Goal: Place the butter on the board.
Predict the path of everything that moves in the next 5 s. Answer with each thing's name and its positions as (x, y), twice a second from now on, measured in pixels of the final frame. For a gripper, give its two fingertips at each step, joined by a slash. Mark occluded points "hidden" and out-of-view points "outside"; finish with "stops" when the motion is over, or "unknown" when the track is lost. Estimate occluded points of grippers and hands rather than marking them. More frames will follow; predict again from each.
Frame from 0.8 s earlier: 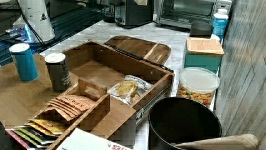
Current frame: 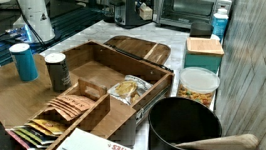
stick of butter: (145, 12) (138, 21) (131, 31) (128, 37) (128, 41) stops
black robot gripper: (138, 12)/(148, 8) (132, 21)/(142, 18) (125, 31)/(135, 28) (123, 36)/(133, 35) (124, 40)/(134, 40) (120, 37)/(136, 38) (118, 36)/(138, 37) stops

